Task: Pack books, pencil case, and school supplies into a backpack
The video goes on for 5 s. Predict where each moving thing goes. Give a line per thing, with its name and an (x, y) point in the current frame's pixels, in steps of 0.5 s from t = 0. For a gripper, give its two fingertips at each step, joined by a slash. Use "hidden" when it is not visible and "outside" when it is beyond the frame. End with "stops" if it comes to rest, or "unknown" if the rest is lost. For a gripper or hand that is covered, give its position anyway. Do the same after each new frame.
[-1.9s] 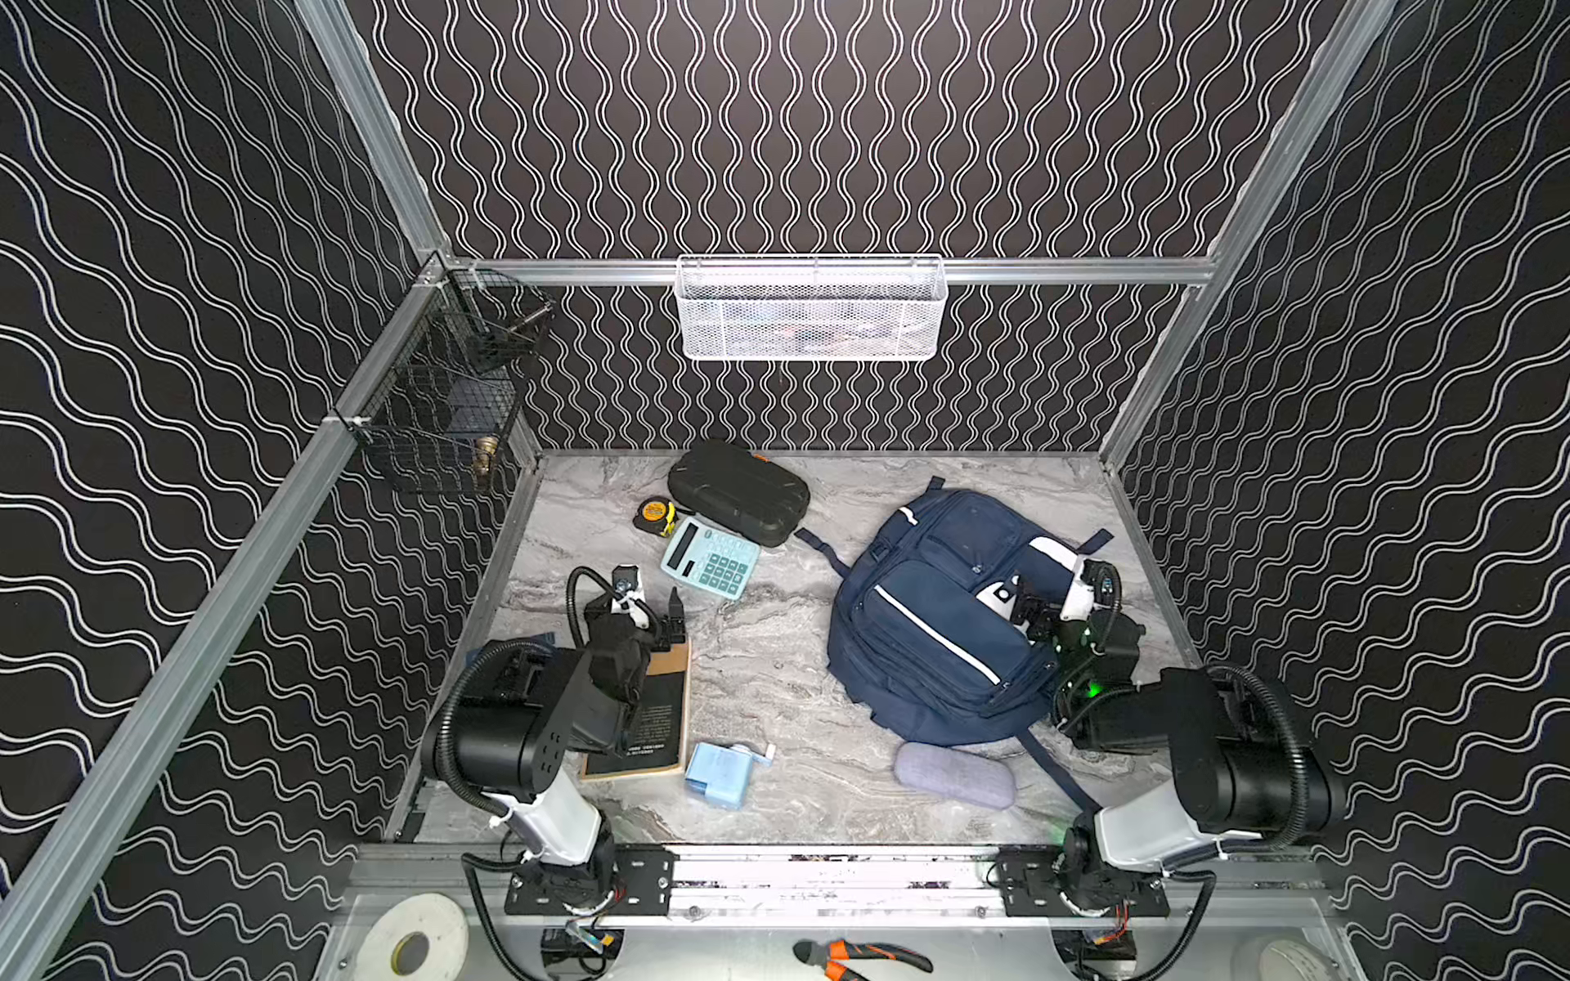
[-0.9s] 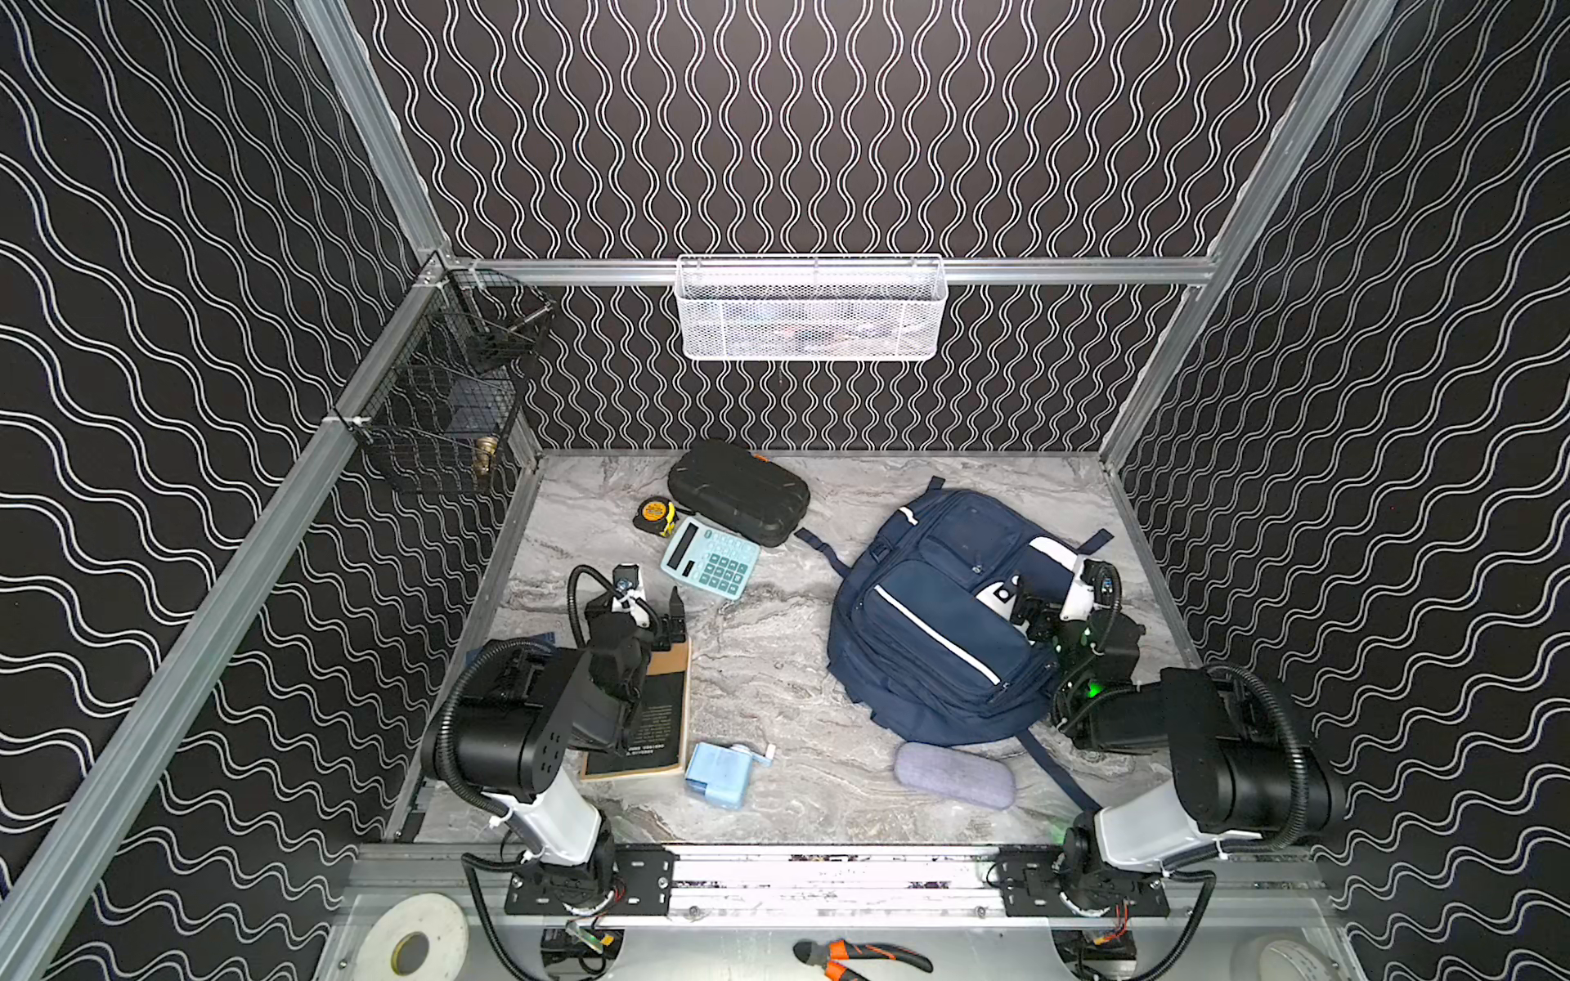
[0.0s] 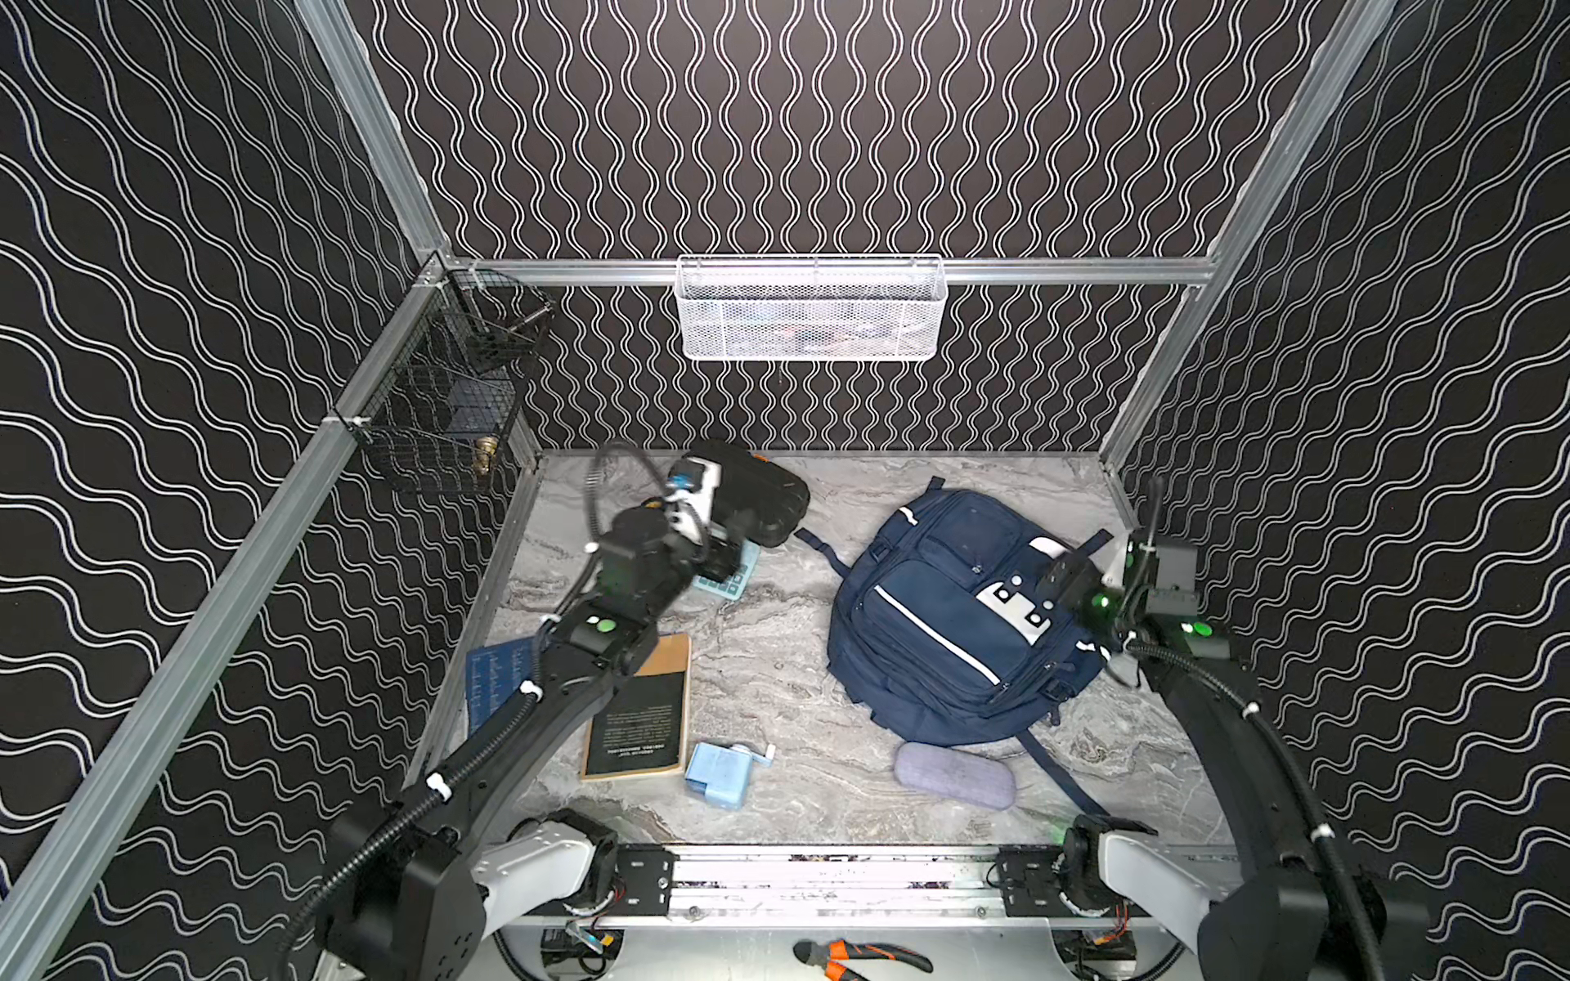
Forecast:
navy blue backpack: (966, 613) (972, 613) (972, 612) (973, 611) (977, 599) (979, 567) (981, 573) (980, 580) (984, 589) (984, 598) (979, 603)
left gripper: (748, 554)/(714, 525) (883, 682)/(893, 643) (918, 694)/(930, 661) (953, 706)/(967, 679) (977, 673)/(986, 660) (952, 586)/(959, 576) (960, 588)/(967, 578) (983, 586)/(989, 576) (1023, 581)/(1028, 569) (1024, 610)/(1031, 598) (1013, 618)/(1020, 607)
right gripper: (1035, 596)/(1065, 554) (1040, 684)/(1062, 650) (1041, 685)/(1067, 650) (1042, 686)/(1072, 650) (1044, 677)/(1076, 645) (1040, 650)/(1075, 638) (1020, 636)/(1058, 623) (1018, 625)/(1056, 613) (1033, 613)/(1070, 598) stops

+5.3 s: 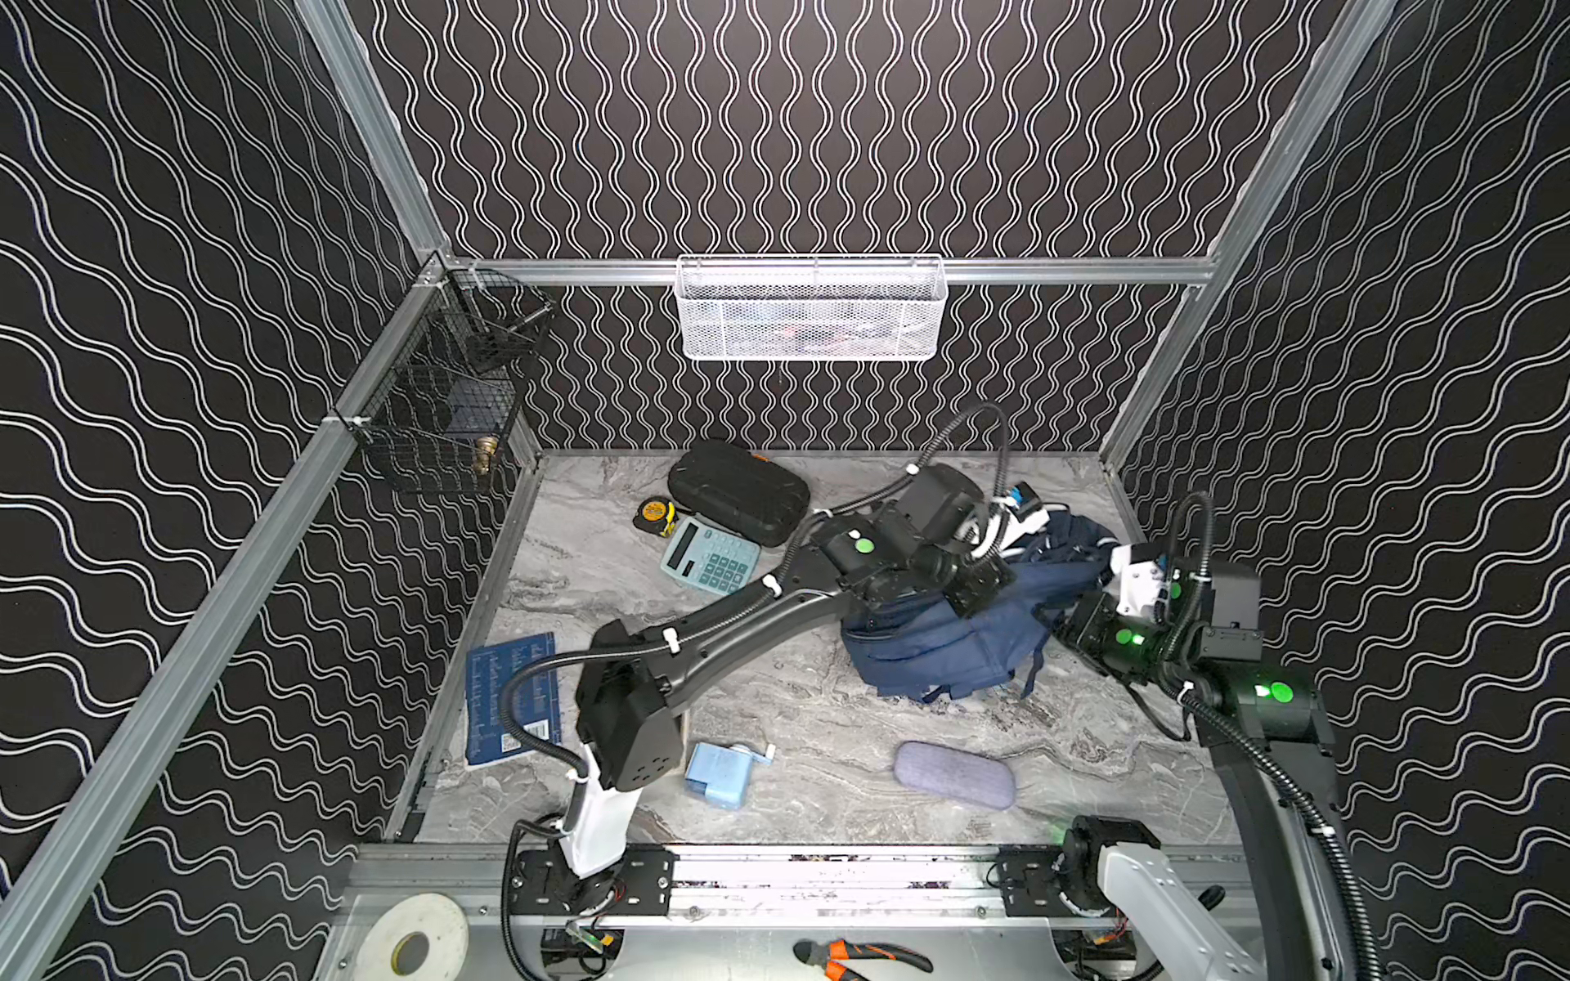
navy blue backpack: (972, 603) (926, 546) (945, 547) (937, 562) (928, 573) (918, 569) (912, 576) stops
left gripper: (993, 603)/(1001, 594) (927, 526)/(931, 517) (943, 500)/(943, 490) (934, 520)/(936, 511) (926, 538)/(929, 529) (920, 542)/(922, 535) (916, 547)/(919, 540) stops
right gripper: (1035, 616)/(1072, 596) (1057, 535)/(1086, 526) (1039, 529)/(1066, 521) (1022, 561)/(1050, 553) (1007, 589)/(1036, 582) (998, 601)/(1030, 596) (1002, 590)/(1032, 584) (998, 586)/(1027, 577) (993, 588)/(1023, 579) stops

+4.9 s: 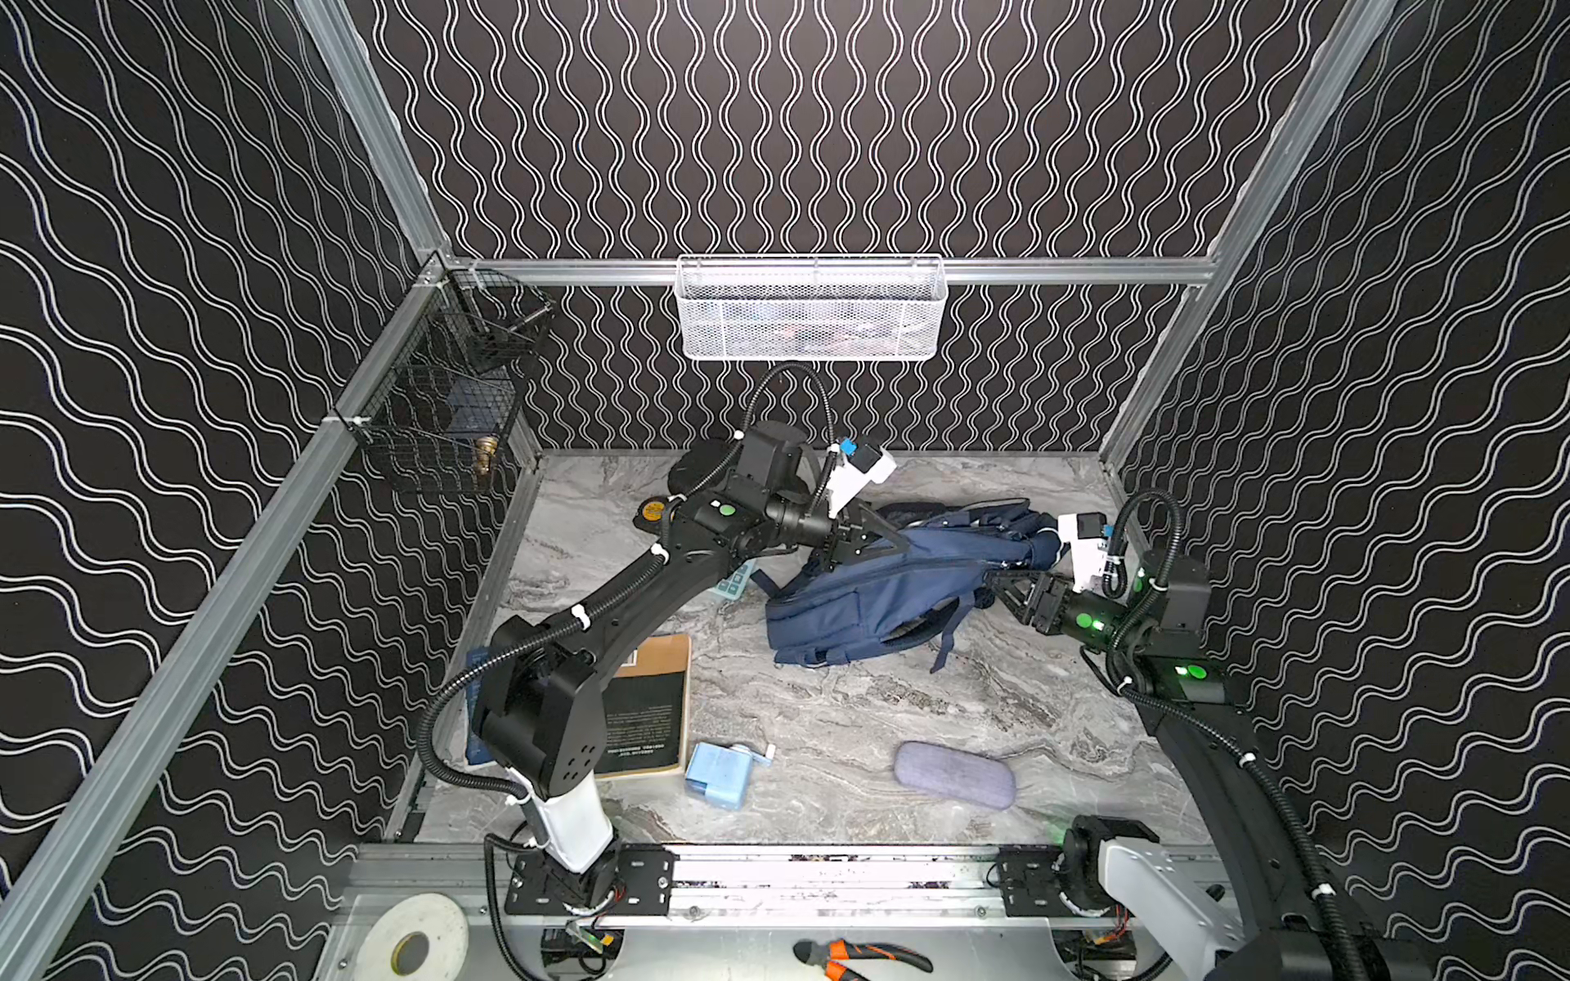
left gripper: (908, 549)/(910, 542) (908, 549)/(910, 542) (908, 545)/(910, 538) (927, 557)/(930, 548) (950, 570)/(952, 560) (964, 575)/(967, 565) (977, 580)/(982, 570) (992, 584)/(997, 574) (1004, 561)/(1007, 551) (1000, 521)/(1000, 512) (958, 544)/(966, 522)
right gripper: (991, 579)/(1016, 574) (986, 586)/(1011, 581) (990, 580)/(1015, 575) (990, 592)/(1014, 586) (989, 606)/(1013, 598) (994, 606)/(1010, 596) (998, 606)/(1008, 595) (998, 607)/(1003, 595) (979, 610)/(984, 598) (964, 605)/(969, 595) (974, 615)/(979, 605)

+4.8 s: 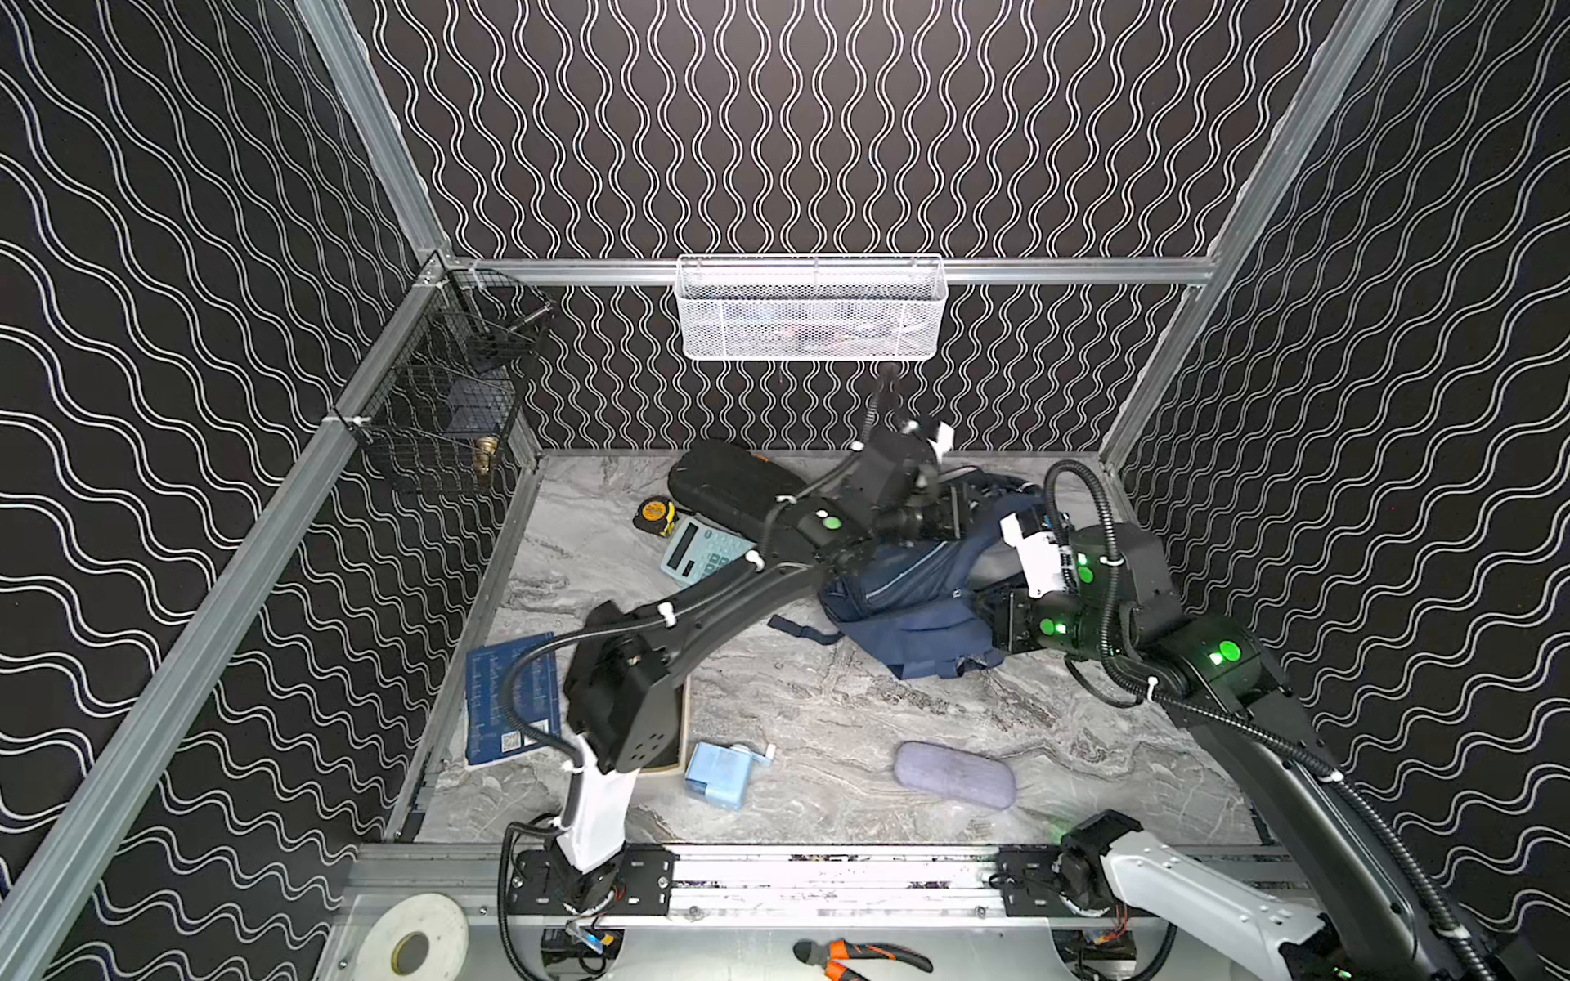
navy blue backpack: (927, 579) (932, 586) (937, 591) (935, 586) (952, 571) (970, 555) (990, 546) (993, 544) (993, 540) (966, 554) (945, 567)
left gripper: (989, 513)/(989, 503) (913, 591)/(932, 552) (866, 652)/(890, 631) (871, 645)/(881, 638) (920, 591)/(925, 583) (969, 538)/(970, 528) (991, 514)/(991, 504) (993, 510)/(993, 500) (991, 508)/(991, 498) (974, 517)/(974, 503) (836, 483)/(827, 439)
right gripper: (966, 601)/(972, 591) (986, 635)/(991, 625) (986, 647)/(991, 637) (986, 643)/(991, 633) (967, 619)/(972, 609) (948, 596)/(953, 586) (933, 607)/(938, 597) (926, 613)/(931, 603) (913, 616)/(918, 606) (913, 616)/(918, 606) (903, 591)/(925, 569)

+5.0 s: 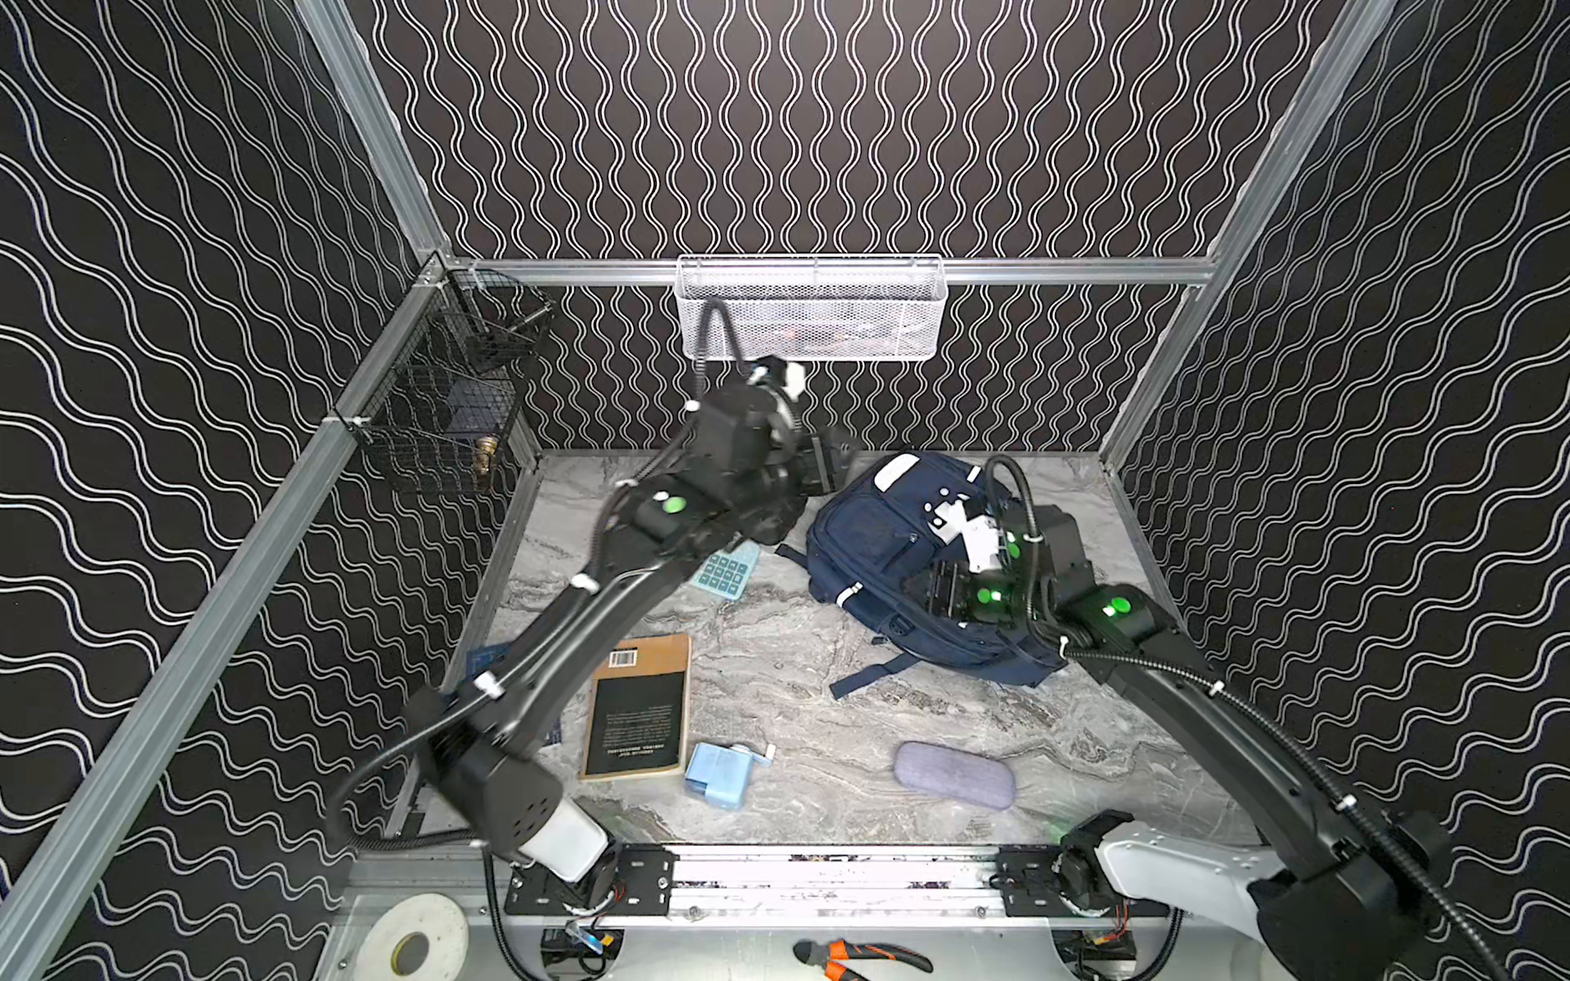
black and orange book: (638, 706) (638, 706) (638, 706) (638, 706) (638, 706) (639, 706) (643, 705) (647, 695) (659, 672) (701, 633) (769, 578)
left gripper: (836, 483)/(827, 439) (725, 566)/(696, 549) (652, 626)/(615, 632) (641, 645)/(610, 661) (636, 652)/(608, 671) (633, 658)/(606, 680) (635, 660)/(606, 684) (634, 656)/(606, 680) (630, 635)/(604, 658) (656, 594)/(638, 607) (707, 535)/(704, 531)
right gripper: (903, 591)/(925, 569) (785, 634)/(807, 600) (702, 672)/(720, 631) (684, 691)/(697, 649) (684, 688)/(697, 648) (682, 687)/(695, 649) (674, 686)/(686, 659) (683, 677)/(686, 663) (689, 654)/(691, 641) (731, 619)/(733, 607) (805, 574)/(805, 563)

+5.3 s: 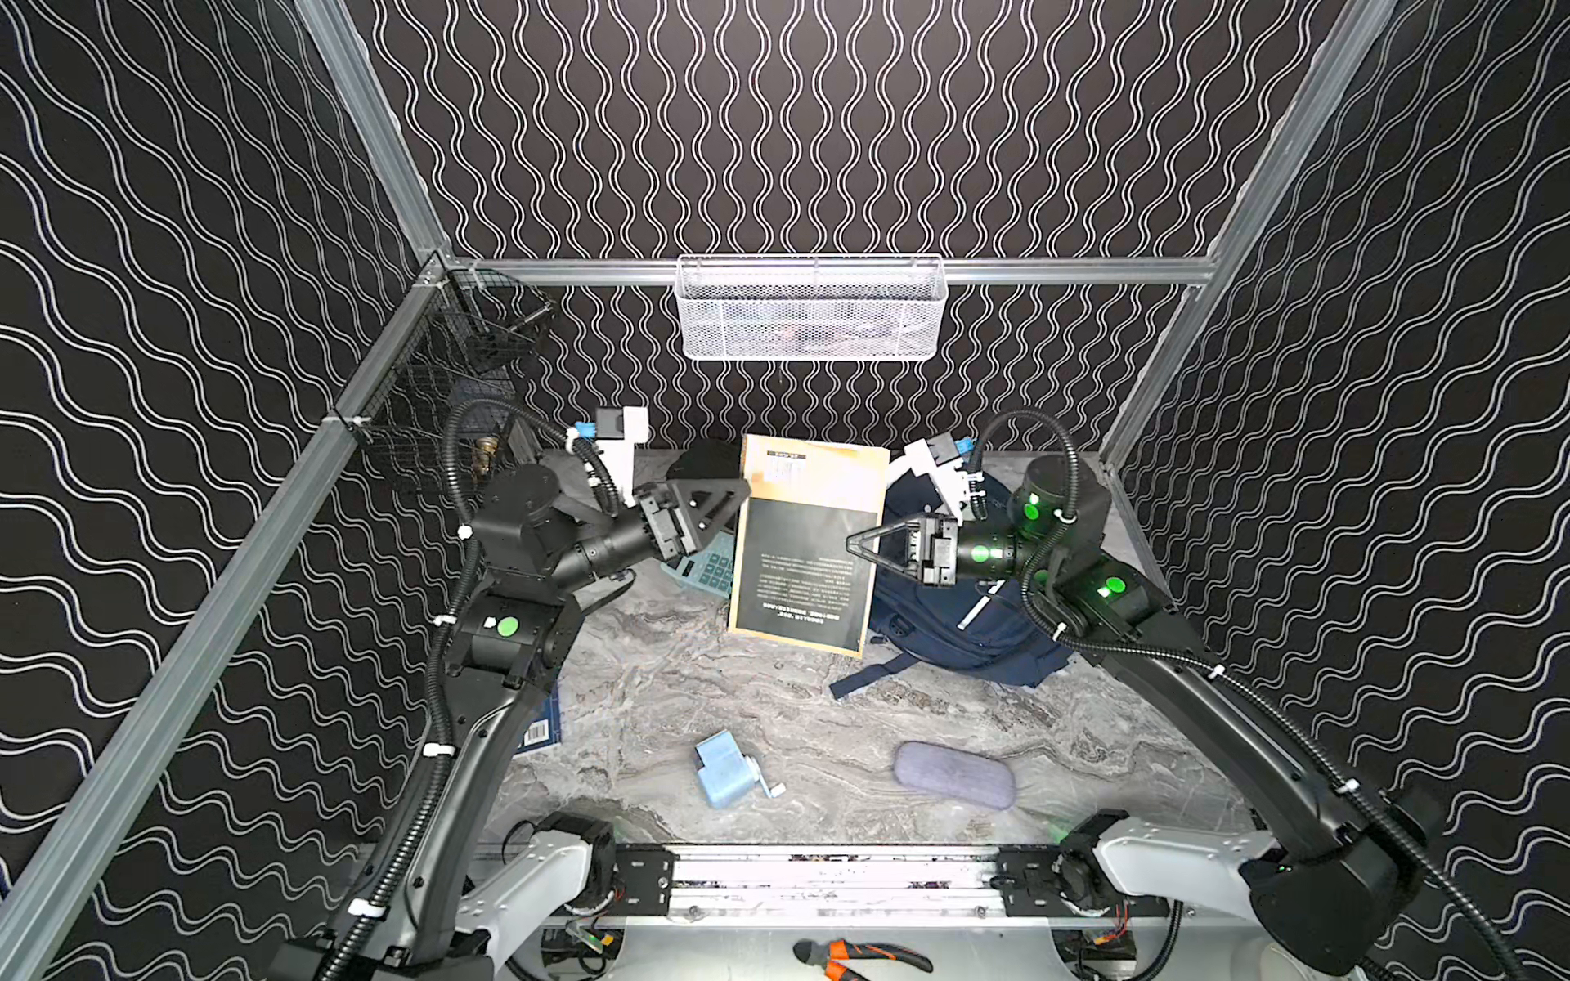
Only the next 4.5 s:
black and orange book: (809, 544) (822, 541) (816, 547) (827, 600) (838, 628) (872, 602) (997, 573) (1158, 573) (1196, 586) (1187, 584)
left gripper: (738, 500)/(743, 486) (789, 509)/(791, 498) (799, 530)/(801, 520) (809, 588)/(812, 578) (825, 612)/(830, 602) (827, 603)/(844, 580) (859, 610)/(885, 575) (946, 645)/(967, 612) (1005, 666)/(1022, 634) (1016, 658)/(1031, 632)
right gripper: (849, 547)/(849, 537) (865, 545)/(865, 535) (892, 531)/(896, 518) (886, 562)/(895, 524) (865, 599)/(870, 570) (888, 584)/(890, 573) (1008, 572)/(1012, 558) (1172, 593)/(1180, 571) (1211, 597)/(1220, 577) (1201, 593)/(1211, 573)

